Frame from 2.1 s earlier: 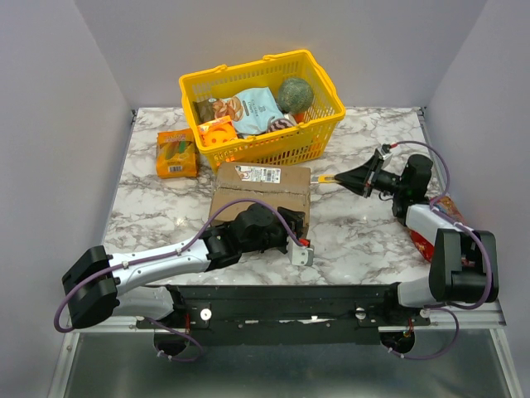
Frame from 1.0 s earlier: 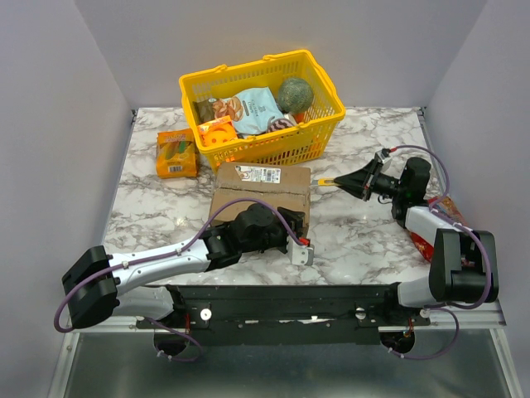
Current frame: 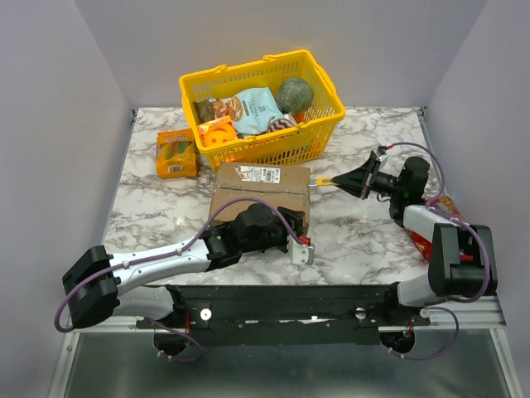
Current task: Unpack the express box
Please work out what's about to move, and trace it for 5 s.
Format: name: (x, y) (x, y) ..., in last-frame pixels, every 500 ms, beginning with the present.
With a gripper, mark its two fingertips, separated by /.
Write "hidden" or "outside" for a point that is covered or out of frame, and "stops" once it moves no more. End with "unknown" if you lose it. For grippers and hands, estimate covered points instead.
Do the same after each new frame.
yellow utility knife: (333, 181) (334, 180) (334, 182) (334, 184) (333, 184) (331, 184) (330, 185) (331, 190) (332, 197) (334, 206) (342, 197)
robot's left gripper: (305, 215)/(304, 233) (305, 215)/(304, 233) (305, 215)/(304, 233) (305, 215)/(304, 233) (306, 215)/(304, 233) (306, 215)/(305, 233) (306, 214)/(305, 232) (308, 211)/(308, 229) (308, 210)/(307, 228) (305, 208)/(305, 225) (298, 204)/(300, 223)
robot's right gripper: (334, 179)/(334, 182) (336, 178)/(335, 180) (335, 181)/(335, 183) (334, 182)/(334, 184) (334, 182)/(333, 185) (330, 183)/(330, 185) (330, 184)/(330, 187) (330, 192)/(330, 195) (330, 200)/(330, 202) (332, 207)/(332, 209) (341, 210)/(342, 211)

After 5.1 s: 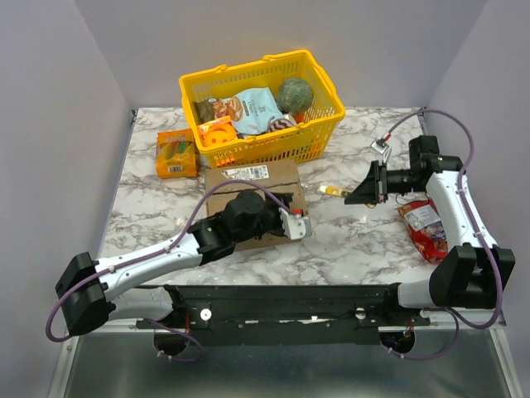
yellow utility knife: (344, 194) (344, 176) (334, 168) (334, 170) (333, 154) (338, 155) (339, 154) (337, 151) (336, 148) (336, 146) (345, 150)
robot's left gripper: (294, 194)/(298, 214) (308, 142)/(312, 164) (321, 169)/(321, 181) (325, 173)/(325, 173) (317, 165)/(317, 166) (321, 164)/(321, 165) (325, 163)/(325, 164) (325, 162)/(325, 163) (326, 158)/(326, 159) (326, 157)/(326, 158) (304, 146)/(309, 153)
robot's right gripper: (345, 200)/(346, 201) (346, 186)/(347, 182) (340, 173)/(341, 168) (339, 176)/(340, 171) (339, 157)/(348, 140) (345, 161)/(346, 141) (334, 169)/(334, 149) (331, 161)/(333, 147) (330, 155)/(332, 145) (330, 150)/(331, 146) (348, 144)/(349, 143)

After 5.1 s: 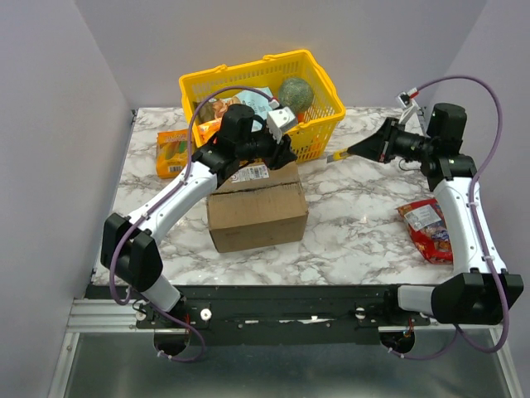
brown cardboard box: (256, 206) (256, 206) (254, 213) (252, 218) (252, 218) (250, 218) (250, 218) (250, 218) (256, 216) stops
yellow utility knife: (349, 152) (347, 165) (343, 173) (337, 181) (328, 189) (322, 194) (322, 197) (322, 197) (324, 210) hidden hidden
robot's left gripper: (291, 148)/(297, 156) (274, 161)/(279, 168) (280, 186)/(281, 191) (289, 169)/(291, 178) (285, 174)/(288, 182) (285, 171)/(288, 178) (278, 168)/(282, 178) (275, 216)/(275, 235) (288, 209)/(288, 228) (290, 200)/(293, 221) (258, 154)/(273, 178)
robot's right gripper: (349, 149)/(351, 149) (350, 157)/(351, 157) (345, 174)/(346, 174) (336, 178)/(337, 179) (330, 184)/(330, 185) (320, 190)/(321, 191) (321, 195)/(321, 196) (319, 195)/(319, 196) (320, 209)/(320, 211) (344, 177)/(345, 177) (376, 192)/(379, 190)

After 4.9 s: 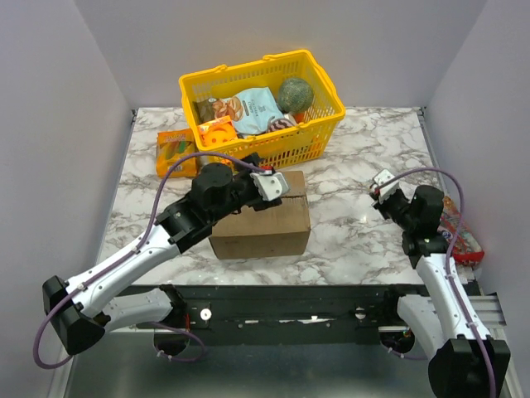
robot's left gripper: (266, 160)/(279, 185) (248, 147)/(265, 168) (246, 151)/(262, 174) (251, 172)/(259, 196) (256, 182)/(259, 205) (260, 172)/(261, 182) (256, 170)/(256, 170) (263, 168)/(263, 168) (261, 164)/(261, 164) stops
robot's right gripper: (373, 191)/(375, 189) (366, 219)/(382, 194) (349, 194)/(365, 167) (295, 200)/(307, 174) (287, 208)/(301, 186) (289, 210)/(303, 187) (299, 218)/(305, 186) (288, 221)/(282, 191) (301, 227)/(292, 203) (337, 262)/(327, 233) (322, 253)/(319, 224)

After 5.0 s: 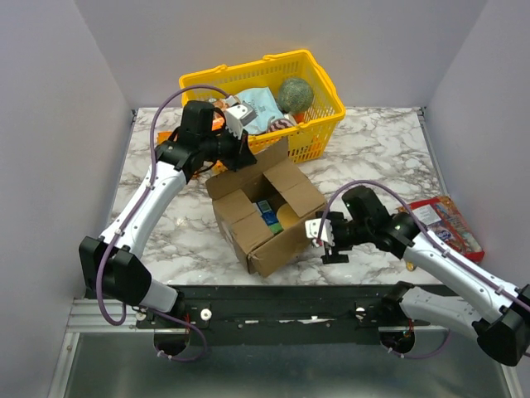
brown cardboard box: (266, 208) (280, 218) (284, 220) (288, 220) (288, 218) (285, 216) (283, 216) (285, 216) (284, 216) (280, 213) (285, 212)
blue and green package: (267, 221) (277, 232) (281, 234) (285, 235) (285, 234) (285, 232) (285, 233) (286, 234) (289, 236) (289, 233) (293, 228)
round yellow item: (290, 217) (299, 230) (302, 232) (305, 233) (309, 229) (310, 227) (310, 228) (310, 228) (312, 230) hidden hidden
robot's left gripper: (258, 161)/(258, 161) (263, 167)/(263, 167) (264, 169)/(264, 169) (266, 169)/(266, 169) (269, 162)/(269, 162) (270, 161)/(270, 161) (270, 161)/(270, 161) (268, 165)/(268, 165) (270, 166)/(270, 166) (268, 162)/(268, 162) (269, 161)/(269, 161)
robot's right gripper: (321, 254)/(318, 226) (302, 193)/(305, 166) (275, 208)/(275, 208) (272, 223)/(272, 223) (254, 211)/(254, 211) (232, 232)/(232, 232) (242, 214)/(242, 214) (273, 212)/(273, 211) (272, 243)/(287, 221) (277, 233)/(284, 222) (296, 208)/(296, 208)

